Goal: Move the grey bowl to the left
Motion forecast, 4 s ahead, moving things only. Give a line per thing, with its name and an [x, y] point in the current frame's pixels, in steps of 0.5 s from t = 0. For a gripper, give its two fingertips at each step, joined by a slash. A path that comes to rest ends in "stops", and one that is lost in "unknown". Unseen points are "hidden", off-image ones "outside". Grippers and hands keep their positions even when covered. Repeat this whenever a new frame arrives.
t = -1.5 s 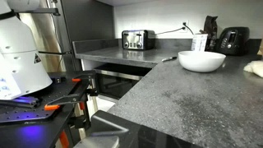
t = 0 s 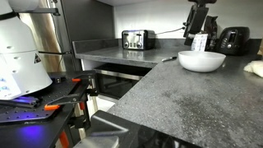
grey bowl: [202, 61] [202, 61] [196, 57] [188, 47] [170, 41] [150, 44] [134, 50] [134, 50] [136, 51]
gripper: [188, 45]/[186, 38] [196, 60]/[194, 53] [195, 63]/[195, 62] [198, 53]/[198, 53] [177, 43]/[177, 42] [149, 45]/[149, 45] [144, 49]/[144, 49] [144, 49]/[144, 49] [152, 45]/[146, 44]

